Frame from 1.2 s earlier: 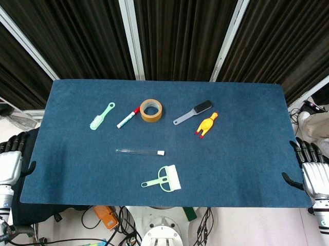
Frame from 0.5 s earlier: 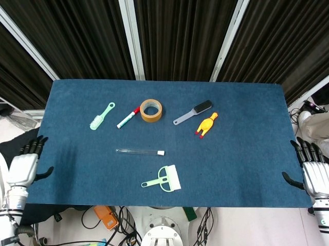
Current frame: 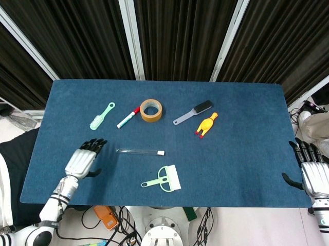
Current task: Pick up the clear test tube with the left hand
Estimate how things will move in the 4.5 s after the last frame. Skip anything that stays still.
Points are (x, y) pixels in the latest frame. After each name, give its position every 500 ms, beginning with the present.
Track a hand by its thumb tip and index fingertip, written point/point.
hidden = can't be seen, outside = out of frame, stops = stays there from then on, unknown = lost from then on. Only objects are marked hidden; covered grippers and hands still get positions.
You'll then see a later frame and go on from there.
clear test tube with white cap: (140, 152) (140, 152) (140, 152) (140, 153) (140, 153) (141, 155) (144, 157) (144, 157) (141, 151) (134, 137)
left robot hand: (100, 170)/(107, 141) (126, 162)/(134, 142) (135, 159)/(141, 145) (138, 158)/(144, 146) (138, 159)/(143, 149) (140, 159)/(143, 151) (142, 162)/(146, 153) (143, 161)/(146, 153) (139, 155)/(143, 147) (131, 140)/(133, 133)

